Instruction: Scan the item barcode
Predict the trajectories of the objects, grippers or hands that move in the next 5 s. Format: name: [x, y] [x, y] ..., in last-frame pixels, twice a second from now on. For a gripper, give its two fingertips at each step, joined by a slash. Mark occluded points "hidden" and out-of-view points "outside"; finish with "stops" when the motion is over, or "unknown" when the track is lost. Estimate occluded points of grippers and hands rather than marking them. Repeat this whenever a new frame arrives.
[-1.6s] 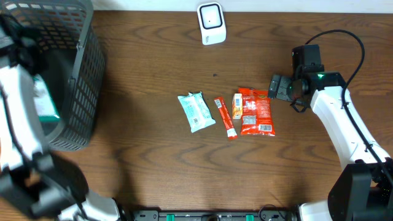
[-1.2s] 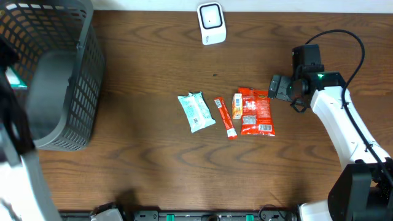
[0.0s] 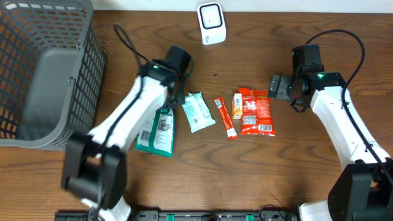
green 3M package: [159, 113] [168, 114] [174, 110] [171, 109] stops
robot's left gripper: [165, 101]/[166, 100] [174, 109]/[175, 109] [184, 104]/[185, 104] [170, 91]/[187, 87] [145, 90]/[167, 83] [144, 92]/[166, 85] [119, 98]/[141, 87] [117, 101]/[141, 89] stops
robot's right gripper: [273, 90]/[303, 97] [273, 90]/[303, 97] [273, 90]/[303, 97] [273, 90]/[303, 97] [273, 90]/[303, 97] [273, 90]/[303, 97] [273, 89]/[303, 96] [272, 95]/[277, 96] [252, 104]/[252, 104] [252, 99]/[252, 99] [246, 104]/[246, 104]

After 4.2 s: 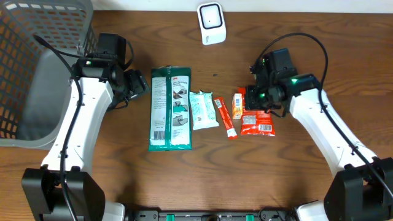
small orange box: [237, 106] [237, 106] [237, 106] [237, 106] [237, 106] [237, 106] [234, 106] [229, 106] stops
robot's right gripper: [246, 101]/[246, 101] [254, 99]/[254, 99] [244, 104]/[244, 104] [245, 104]/[246, 104] [260, 89]/[267, 90] [257, 99]/[264, 99] [230, 106]/[235, 105] [220, 105]/[228, 104] [234, 96]/[243, 96] [231, 104]/[238, 104] [229, 106]/[233, 106]

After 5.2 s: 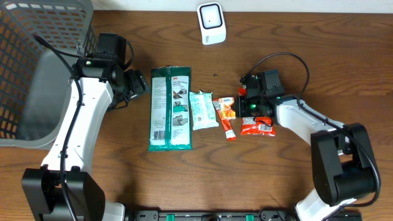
small orange box: [227, 108] [237, 96] [285, 95] [322, 97] [315, 104] hidden [326, 110] hidden hidden hidden hidden
robot's right gripper: [232, 107]/[232, 107] [243, 94]/[243, 94] [289, 83]/[289, 83] [323, 97]/[323, 97] [311, 105]/[312, 105] [300, 104]/[310, 102] [313, 92]/[336, 97] [328, 109]/[339, 116] [327, 109]/[327, 109] [310, 99]/[310, 99] [308, 100]/[308, 100]

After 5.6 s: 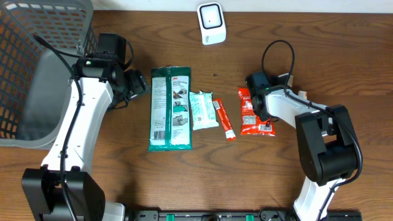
small orange box: [300, 104] [300, 104] [300, 104] [300, 104] [300, 104] [300, 104] [300, 104] [305, 89] [314, 65] [264, 28] hidden
robot's right gripper: [298, 105]/[300, 105] [291, 107]/[300, 105] [290, 106]/[300, 104] [288, 100]/[305, 98] [307, 86]/[327, 91] [294, 97]/[313, 102] [298, 102]/[305, 103] [301, 105]/[302, 105] [316, 62]/[317, 62] [276, 12]/[277, 12] [226, 11]/[227, 11]

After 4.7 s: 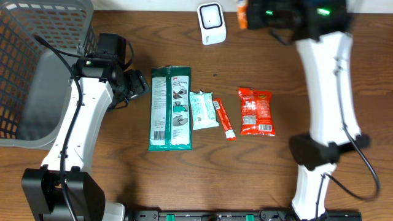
small orange box: [244, 14] hidden hidden hidden hidden hidden [287, 50] hidden hidden [362, 129] [362, 130]
robot's right gripper: [246, 10]/[246, 10] [219, 12]/[220, 12] [216, 18]/[216, 18] [218, 15]/[219, 15] [218, 21]/[218, 21] [223, 21]/[223, 21] [274, 40]/[275, 39] [327, 84]/[328, 84] [379, 119]/[379, 119] [363, 124]/[373, 131] [352, 119]/[368, 128]

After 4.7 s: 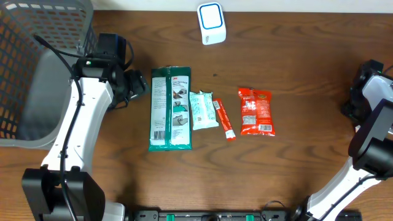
red snack bag: [256, 112] [256, 112] [256, 112] [258, 112] [267, 114] [272, 118] [270, 125] stops
robot's left gripper: [116, 101]/[141, 89] [116, 101]/[141, 89] [116, 101]/[141, 89] [116, 100]/[142, 87] [125, 103]/[152, 91] [168, 110]/[197, 107] [193, 110]/[197, 110] [244, 127]/[245, 127] [254, 149]/[255, 150] [241, 131]/[242, 132] [228, 115]/[229, 115]
robot's right gripper: [356, 120]/[369, 129] [347, 116]/[364, 125] [295, 94]/[307, 103] [248, 104]/[259, 107] [253, 109]/[253, 109] [277, 120]/[280, 123] [281, 110]/[291, 119] [291, 92]/[311, 107] [295, 96]/[317, 111] [273, 108]/[295, 118] [254, 136]/[273, 148]

